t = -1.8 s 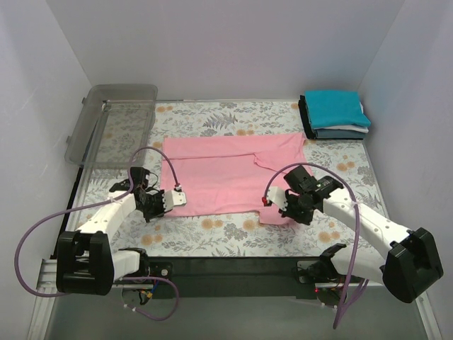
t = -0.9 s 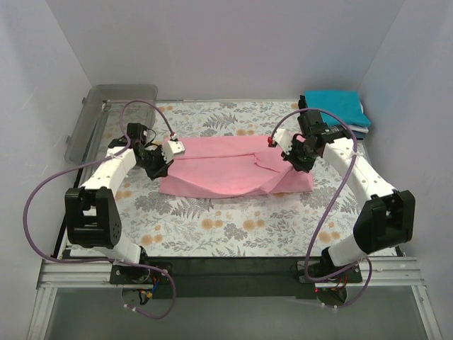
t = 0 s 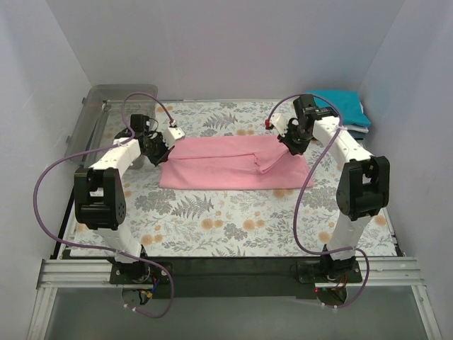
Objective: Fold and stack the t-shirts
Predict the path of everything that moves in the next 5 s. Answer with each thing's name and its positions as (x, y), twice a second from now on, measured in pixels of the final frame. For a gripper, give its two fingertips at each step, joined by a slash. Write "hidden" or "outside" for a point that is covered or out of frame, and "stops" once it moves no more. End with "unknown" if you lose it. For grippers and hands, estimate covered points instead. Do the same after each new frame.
robot's left gripper: (167, 159)/(167, 160) (166, 157)/(167, 158) (166, 158)/(167, 159) (166, 158)/(167, 159) (166, 156)/(170, 161) (220, 152)/(224, 159) (254, 154)/(256, 156) (258, 157)/(261, 158) (227, 133)/(234, 136) (181, 149)/(187, 151) (176, 167)/(178, 169)
robot's right gripper: (292, 154)/(292, 154) (291, 148)/(291, 148) (291, 151)/(291, 151) (291, 145)/(291, 145) (289, 150)/(292, 146) (293, 144)/(296, 141) (294, 160)/(295, 160) (296, 166)/(296, 166) (292, 165)/(293, 165) (284, 157)/(286, 156) (281, 145)/(282, 144)

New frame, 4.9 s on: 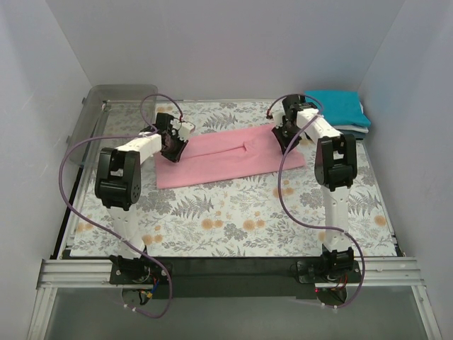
pink t-shirt: (229, 156) (226, 163) (223, 170) (224, 171) (228, 173) (234, 175) (236, 173) (233, 164) (229, 159) stops
robot's left gripper: (176, 159)/(178, 161) (192, 195)/(195, 197) (194, 171)/(197, 174) (189, 182)/(190, 184) (219, 205)/(219, 207) (211, 171)/(212, 172) (210, 159)/(211, 159) (208, 148)/(209, 148) (207, 141)/(208, 142) (199, 132)/(210, 134) (186, 173)/(193, 190)
robot's right gripper: (284, 154)/(285, 154) (270, 127)/(272, 126) (262, 130)/(262, 130) (262, 150)/(262, 150) (249, 135)/(249, 135) (250, 125)/(250, 125) (245, 142)/(245, 142) (246, 139)/(246, 139) (246, 135)/(246, 135) (248, 117)/(260, 106) (262, 196)/(265, 179)

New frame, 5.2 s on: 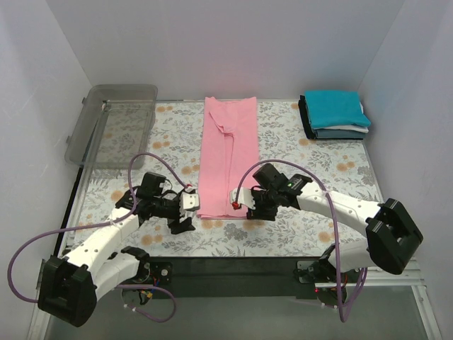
robot's left gripper: (195, 210)/(196, 228) (198, 205)/(199, 222) (201, 209)/(202, 222) (206, 212)/(206, 221) (205, 219)/(205, 221) (208, 209)/(208, 211) (204, 214)/(203, 225) (209, 216)/(207, 229) (209, 221)/(208, 230) (209, 222)/(209, 224) (206, 199)/(207, 202)
robot's right gripper: (259, 218)/(258, 206) (255, 219)/(254, 211) (252, 217)/(252, 213) (252, 214)/(252, 214) (254, 218)/(254, 218) (256, 211)/(256, 211) (257, 212)/(257, 212) (258, 221)/(258, 221) (258, 222)/(258, 222) (258, 221)/(258, 221) (256, 201)/(256, 201)

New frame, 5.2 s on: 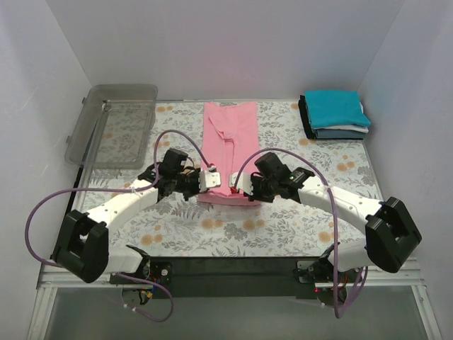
pink t-shirt: (230, 154) (231, 147) (230, 142) (230, 140) (230, 140) (230, 141) (231, 152) (234, 166) stops
robot's left gripper: (207, 190)/(207, 192) (207, 161)/(208, 163) (207, 144)/(207, 145) (204, 134)/(209, 146) (201, 143)/(205, 151) (205, 164)/(208, 169) (207, 188)/(208, 193) (200, 194)/(202, 205) (202, 200)/(203, 214) (203, 205)/(203, 210) (205, 193)/(205, 194)
robot's right gripper: (255, 195)/(255, 195) (255, 164)/(255, 164) (251, 142)/(251, 142) (250, 139)/(251, 128) (255, 137)/(256, 133) (250, 165)/(250, 164) (255, 188)/(255, 188) (261, 200)/(262, 195) (263, 215)/(265, 206) (261, 208)/(261, 208) (259, 196)/(259, 196)

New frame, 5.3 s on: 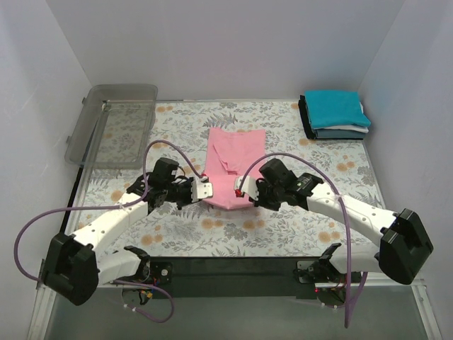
pink t-shirt: (234, 169) (231, 183) (232, 189) (233, 198) (230, 216) (229, 221) (229, 221) (229, 221) (229, 221) (229, 218) (229, 215)
robot's left gripper: (202, 199)/(202, 200) (201, 198)/(201, 200) (204, 159)/(204, 160) (205, 177)/(206, 178) (201, 198)/(203, 206) (224, 196)/(224, 206) (231, 204)/(231, 211) (231, 209)/(231, 211) (231, 206)/(231, 208) (233, 191)/(233, 192) (233, 189)/(233, 190)
robot's right gripper: (261, 204)/(261, 204) (261, 198)/(261, 198) (259, 167)/(259, 167) (259, 180)/(259, 180) (260, 209)/(261, 202) (240, 187)/(240, 187) (236, 190)/(236, 190) (232, 193)/(232, 193) (224, 205)/(224, 205) (224, 206)/(224, 206) (224, 200)/(224, 200)

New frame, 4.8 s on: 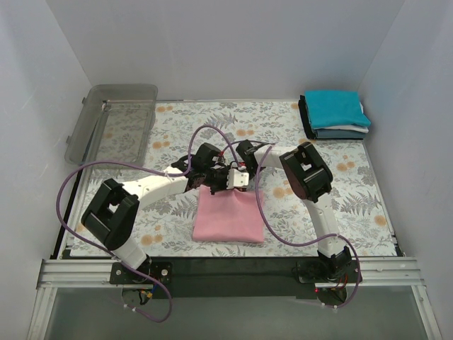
robot's left gripper: (234, 187)/(234, 189) (233, 192)/(232, 193) (233, 192)/(232, 194) (236, 181)/(236, 182) (235, 182)/(235, 183) (232, 183)/(232, 187) (211, 153)/(215, 161) (203, 168)/(208, 172) (204, 173)/(209, 176) (205, 175)/(209, 176) (207, 177)/(208, 178)
robot's right gripper: (224, 205)/(224, 205) (222, 188)/(222, 188) (227, 193)/(227, 193) (226, 195)/(226, 195) (228, 193)/(228, 193) (230, 177)/(232, 173) (255, 156)/(260, 151) (256, 177)/(261, 173) (256, 186)/(260, 184) (256, 189)/(258, 187) (256, 189)/(257, 188)

